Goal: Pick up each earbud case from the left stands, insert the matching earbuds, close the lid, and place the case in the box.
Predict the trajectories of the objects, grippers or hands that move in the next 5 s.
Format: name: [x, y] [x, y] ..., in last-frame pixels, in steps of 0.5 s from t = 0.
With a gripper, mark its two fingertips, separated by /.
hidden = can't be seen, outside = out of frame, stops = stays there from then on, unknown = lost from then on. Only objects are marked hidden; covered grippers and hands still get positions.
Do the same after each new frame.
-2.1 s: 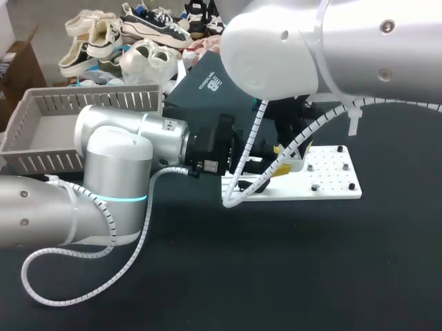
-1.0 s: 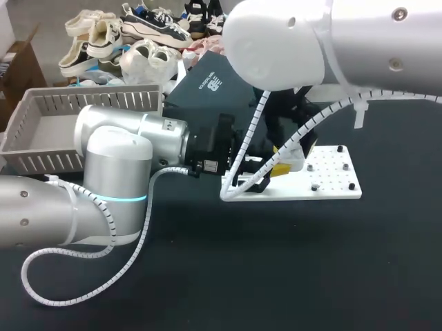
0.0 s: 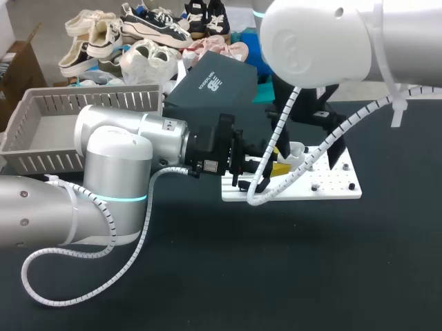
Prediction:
white earbud case: [291, 157] [291, 157] [291, 157] [291, 157] [291, 157] [291, 157] [291, 157] [291, 157] [289, 159] [280, 160] [270, 162]
white earbud: [296, 153] [296, 153] [296, 153] [297, 154] [298, 155] [298, 155] [298, 155] [298, 155] [295, 157] [287, 158] [277, 160]
robot's left gripper: [289, 159]/[289, 168] [289, 159]/[289, 168] [289, 159]/[289, 168] [289, 159]/[289, 168] [289, 159]/[289, 168] [289, 159]/[289, 168] [289, 159]/[289, 168] [289, 159]/[289, 168] [289, 160]/[289, 169] [272, 163]/[272, 172] [266, 164]/[266, 173]
robot's right gripper: [291, 158]/[334, 168] [287, 155]/[332, 165] [290, 161]/[337, 171] [298, 158]/[344, 169] [303, 150]/[353, 160] [327, 169]/[378, 179] [332, 169]/[375, 181] [333, 179]/[362, 186] [327, 182]/[347, 188] [319, 181]/[340, 187] [310, 183]/[329, 187]

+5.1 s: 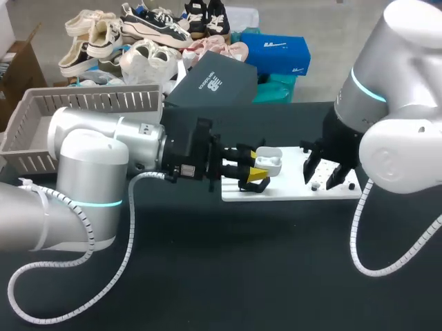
white earbud: [316, 185] [316, 185] [316, 185] [316, 185] [315, 185] [315, 181] [325, 164] [328, 143] [305, 128] [290, 136] [279, 141]
robot's right gripper: [309, 182]/[327, 187] [309, 184]/[326, 189] [312, 183]/[327, 189] [310, 184]/[324, 190] [313, 186]/[320, 188] [313, 183]/[319, 186] [325, 168]/[331, 171] [331, 143]/[338, 146] [295, 128]/[303, 127] [281, 137]/[287, 136] [276, 144]/[283, 142]

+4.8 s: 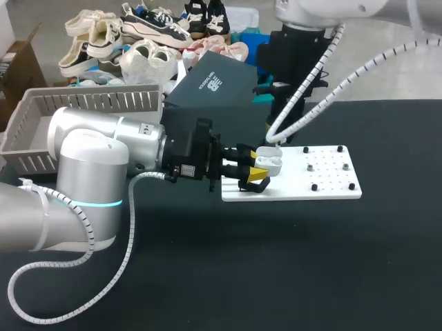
white earbud: [281, 141] [275, 143] [273, 145] [272, 147] [269, 150] [267, 152] [267, 153] [267, 154] [268, 156] stops
robot's right gripper: [280, 143]/[286, 142] [271, 145]/[277, 144] [270, 146]/[276, 145] [267, 149]/[273, 147] [263, 150]/[268, 149] [265, 154]/[270, 152] [262, 155]/[268, 154] stops

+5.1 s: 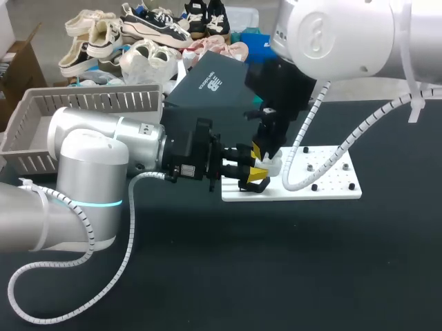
robot's right gripper: [262, 158]/[268, 157] [260, 162]/[270, 159] [254, 161]/[272, 156] [246, 160]/[278, 151] [268, 159]/[307, 151] [279, 167]/[318, 161] [273, 164]/[311, 160] [268, 157]/[305, 153] [273, 139]/[314, 145] [274, 146]/[313, 151] [273, 151]/[314, 155]

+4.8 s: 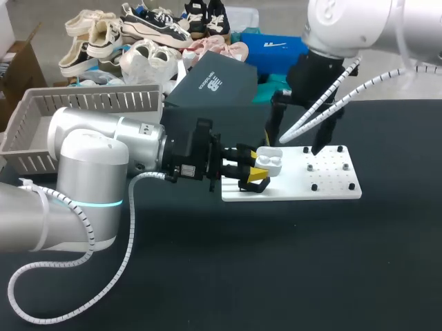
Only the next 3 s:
white earbud case: [268, 162] [268, 164] [242, 150] [185, 142] [141, 133] [122, 130] [135, 137]
robot's left gripper: [266, 164]/[266, 173] [266, 164]/[266, 173] [241, 150]/[242, 158] [183, 143]/[185, 150] [130, 135]/[135, 140] [108, 124]/[115, 127] [123, 129]/[134, 133]
robot's right gripper: [273, 149]/[313, 153] [273, 148]/[314, 153] [295, 147]/[339, 150] [304, 145]/[345, 155] [308, 145]/[348, 156] stops

